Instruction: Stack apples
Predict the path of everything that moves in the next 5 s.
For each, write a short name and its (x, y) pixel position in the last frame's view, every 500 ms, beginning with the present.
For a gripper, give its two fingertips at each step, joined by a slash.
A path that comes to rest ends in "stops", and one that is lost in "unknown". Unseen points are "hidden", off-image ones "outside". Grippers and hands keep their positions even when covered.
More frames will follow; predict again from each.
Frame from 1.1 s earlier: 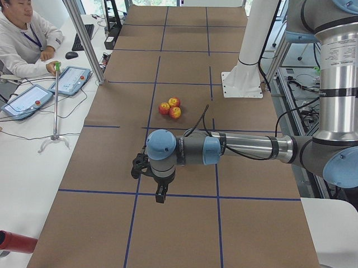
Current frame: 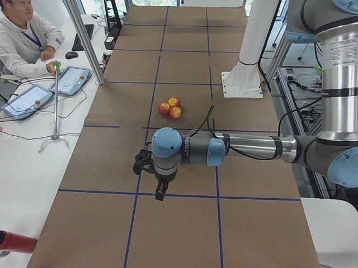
red-yellow apple: hidden hidden hidden (183, 157) (183, 157) (183, 157) (182, 152) (173, 124) (166, 102) (168, 101) (170, 102)
robot gripper: (159, 200)/(161, 191) (165, 187)/(166, 179) (170, 175)/(172, 167) (176, 163)/(177, 155) (178, 163)/(179, 155) (181, 163)/(182, 156) (182, 159)/(183, 151) (173, 130)/(174, 123) (167, 107)/(167, 101) (169, 107)/(169, 100) (171, 107)/(172, 101)

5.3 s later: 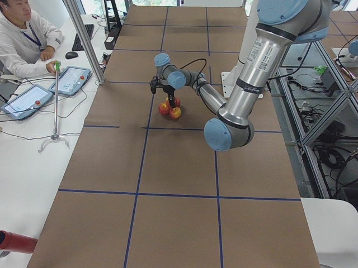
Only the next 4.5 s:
robot gripper: (172, 107)/(173, 101) (172, 107)/(173, 101) (172, 107)/(172, 101) (172, 108)/(172, 101) (162, 113)/(163, 106) (148, 120)/(149, 114) (149, 167)/(151, 159) (154, 193)/(156, 184) (153, 201)/(155, 192) (151, 205)/(153, 195)

